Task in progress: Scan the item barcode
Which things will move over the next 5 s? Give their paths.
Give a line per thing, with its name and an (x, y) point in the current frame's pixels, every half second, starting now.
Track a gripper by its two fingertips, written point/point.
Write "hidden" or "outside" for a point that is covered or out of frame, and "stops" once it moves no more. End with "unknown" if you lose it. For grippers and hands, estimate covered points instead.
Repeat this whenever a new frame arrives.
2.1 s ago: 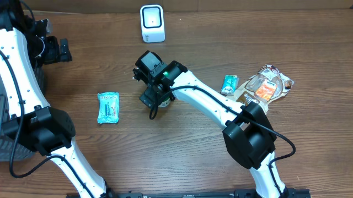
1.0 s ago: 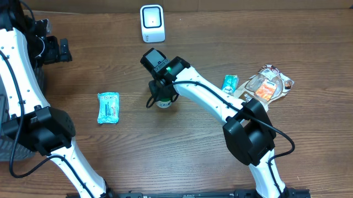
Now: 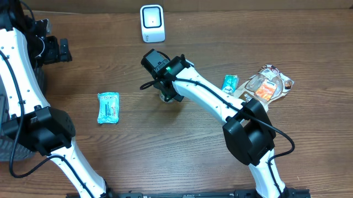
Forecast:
jar with green lid: (167, 94) (176, 95) (176, 95) (176, 95) (176, 95) (176, 95) (172, 88) (166, 75) (161, 62) (159, 58) (155, 36)
robot's right gripper: (166, 86)/(180, 93) (168, 85)/(191, 92) (163, 95)/(183, 78) (170, 93)/(187, 79) (165, 100)/(181, 84) (168, 101)/(182, 86) (170, 97)/(181, 87) (158, 95)/(168, 87) (162, 64)/(166, 60) (165, 62)/(172, 57) (150, 35)/(161, 22)

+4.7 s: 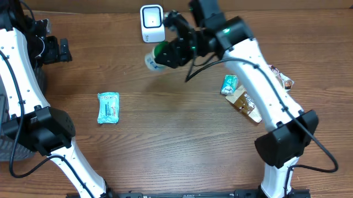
jar with green lid: (158, 57) (153, 23) (151, 13) (159, 4) (162, 4) (161, 13) (162, 23) (191, 58) (215, 72) (229, 72) (233, 71)
small teal tissue pack: (229, 84) hidden hidden (229, 84) (229, 84) (229, 84) (229, 84) (229, 84) (231, 84) (236, 86) (238, 87)
robot's right gripper: (158, 60)/(169, 50) (147, 22)/(157, 8) (147, 16)/(151, 1) (162, 14)/outside (162, 14)/outside (157, 19)/(161, 4) (162, 36)/(173, 22) (188, 73)/(199, 64) (211, 72)/(223, 65) (227, 70)/(240, 66) (224, 67)/(246, 60)

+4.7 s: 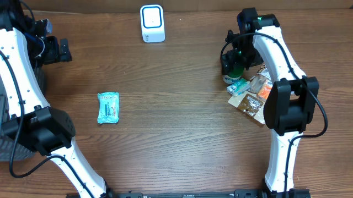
large teal wipes packet: (109, 108) (109, 108) (109, 108) (109, 108) (109, 108) (109, 109) (130, 105) (154, 101) (160, 100) stops
robot's right gripper: (224, 73)/(245, 66) (213, 45)/(237, 42) (158, 53)/(175, 52) (117, 99)/(132, 96) (111, 116)/(126, 113) (111, 118)/(119, 115) (131, 118)/(131, 118) (172, 102)/(177, 100) (148, 97)/(159, 94) (156, 121)/(167, 118) (169, 113)/(181, 109)

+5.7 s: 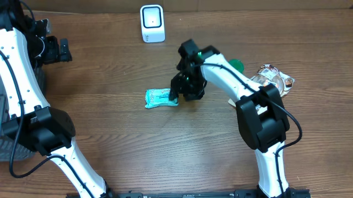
large teal wipes packet: (162, 98) (156, 98) (159, 101) (175, 95) (191, 89) (198, 86) (198, 86) (198, 86) (197, 86) (189, 94) (170, 102)
robot's right gripper: (171, 100)/(184, 100) (165, 103)/(170, 104) (173, 105)/(173, 105) (185, 93)/(185, 93) (173, 107)/(183, 103) (182, 87)/(196, 81) (180, 92)/(192, 84) (185, 94)/(193, 89) (190, 93)/(190, 93) (184, 98)/(184, 98) (162, 107)/(162, 107)

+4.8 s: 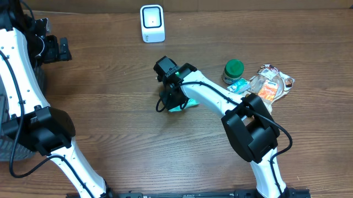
large teal wipes packet: (182, 102) (153, 104) (124, 115) (118, 117) (118, 118) (140, 109) (158, 102) (164, 106) (174, 102) (178, 98) (178, 98)
robot's right gripper: (171, 105)/(171, 105) (144, 100)/(144, 100) (155, 93)/(158, 93) (126, 106)/(135, 102) (121, 120)/(123, 119) (147, 110)/(152, 107) (134, 86)/(140, 84) (142, 113)/(151, 110) (175, 114)/(184, 111) (174, 85)/(186, 82) (192, 86)/(203, 86)

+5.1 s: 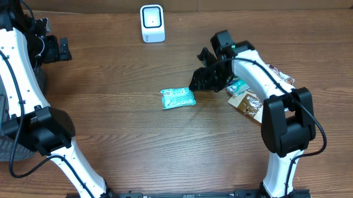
large teal wipes packet: (178, 98) (178, 98) (171, 101) (169, 101) (175, 75) (175, 49) (164, 8) (160, 10) (157, 12) (157, 9) (156, 12)
robot's right gripper: (191, 89)/(202, 89) (184, 96)/(194, 95) (177, 99)/(182, 99) (177, 99)/(177, 99) (187, 74)/(187, 74) (190, 63)/(190, 63) (171, 0)/(171, 0) (163, 15)/(163, 15) (159, 6)/(159, 6) (160, 5)/(160, 5) (167, 4)/(168, 4)

